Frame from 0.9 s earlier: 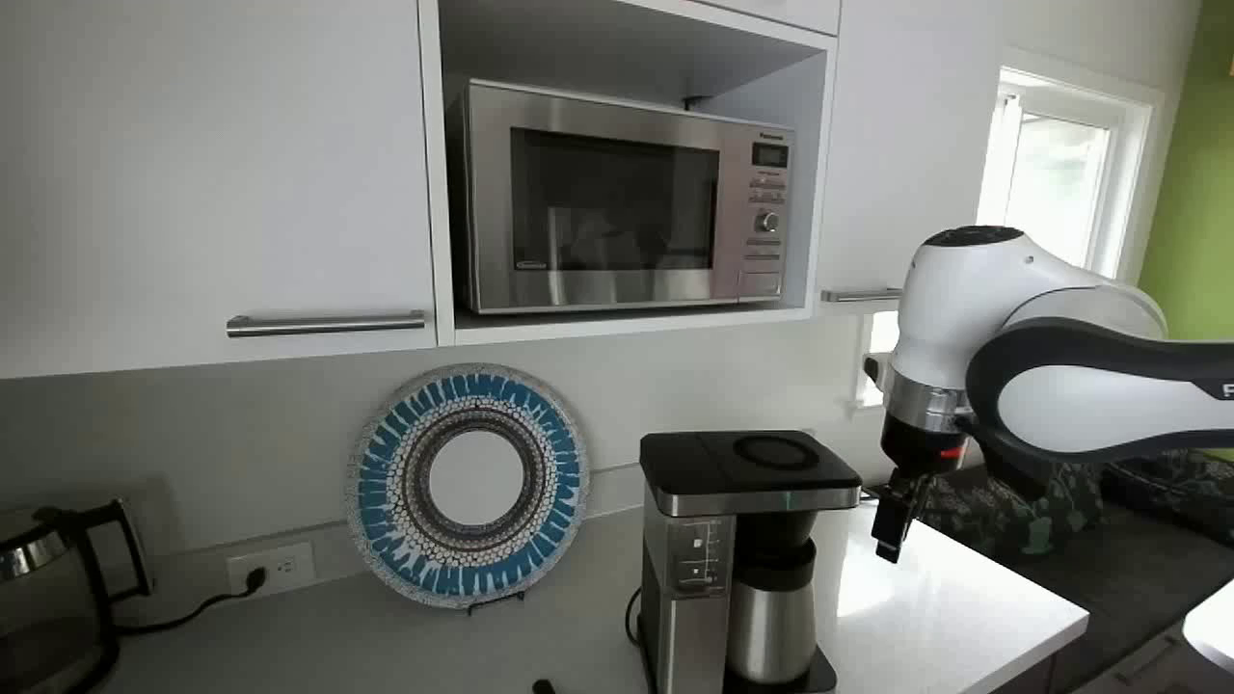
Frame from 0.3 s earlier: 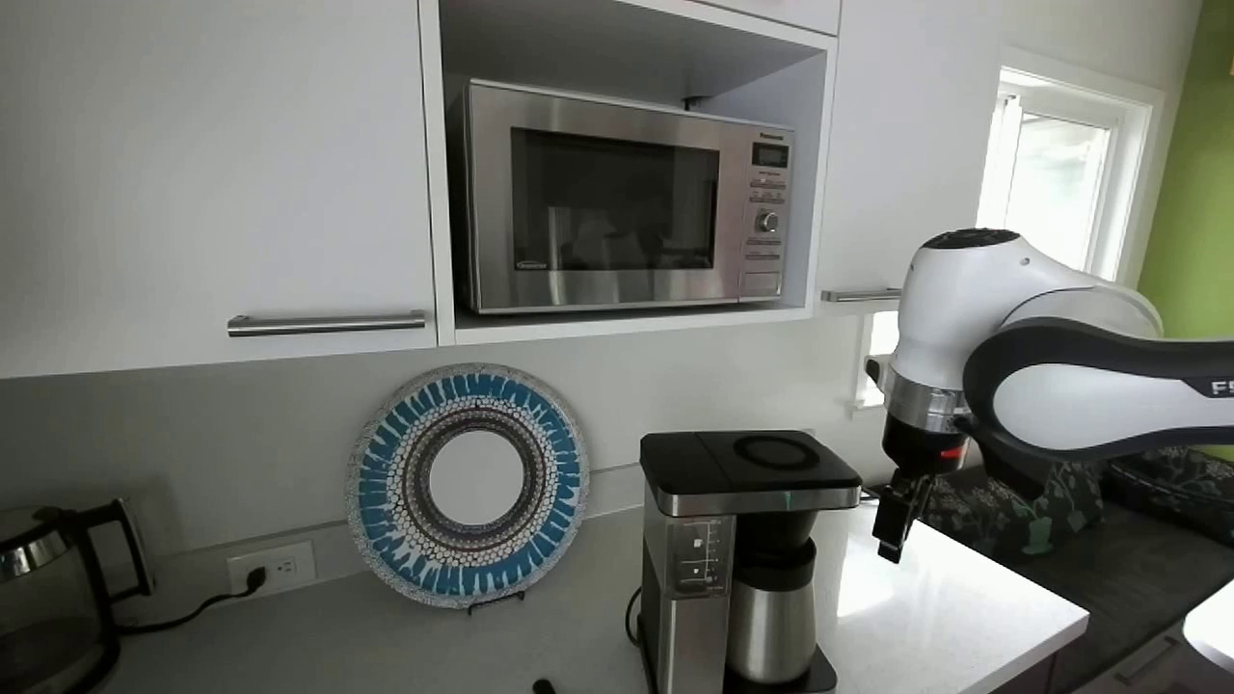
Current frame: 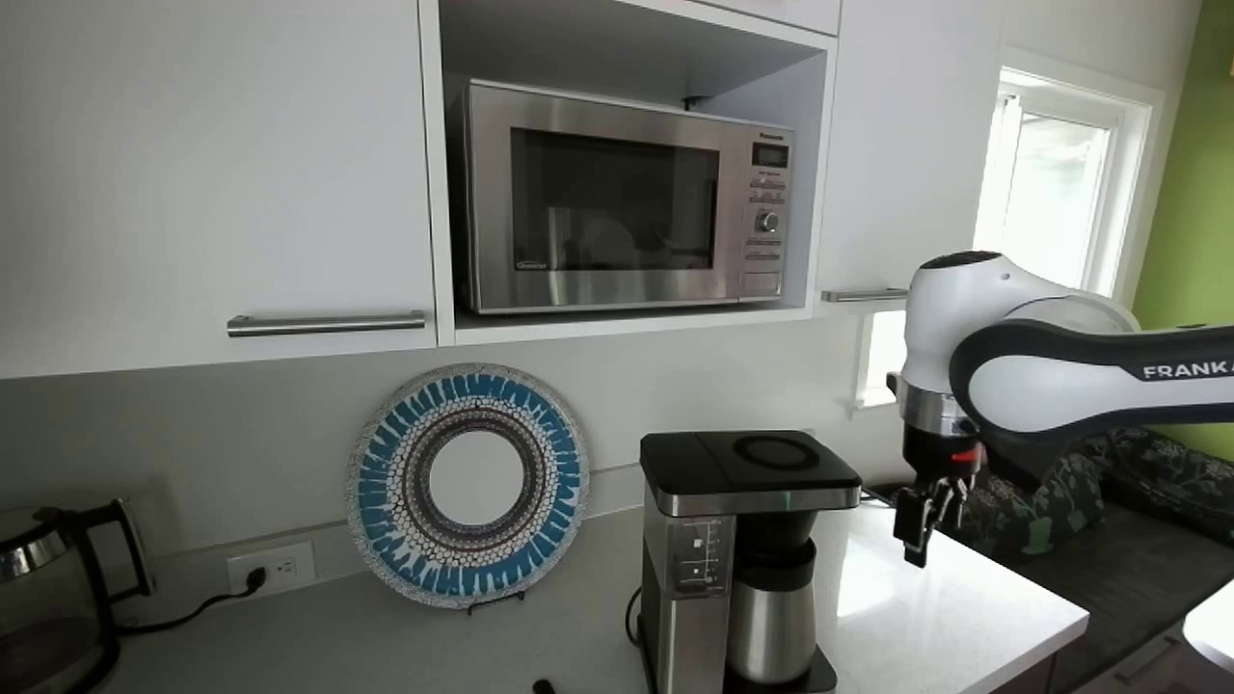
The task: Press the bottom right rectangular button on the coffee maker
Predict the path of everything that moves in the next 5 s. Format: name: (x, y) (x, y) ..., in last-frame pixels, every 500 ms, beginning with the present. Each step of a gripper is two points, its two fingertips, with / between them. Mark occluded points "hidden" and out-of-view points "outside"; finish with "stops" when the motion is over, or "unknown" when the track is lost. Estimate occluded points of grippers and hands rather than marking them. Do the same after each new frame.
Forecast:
gripper: (947, 524)/(917, 561) (1027, 569)/(984, 590) (1052, 633)/(989, 629) (1021, 679)/(947, 653) (1011, 680)/(938, 652) (985, 692)/(912, 655) (928, 676)/(865, 633) (871, 659)/(841, 632) (845, 655)/(844, 654) (835, 654)/(835, 653) (822, 650)/(822, 650)

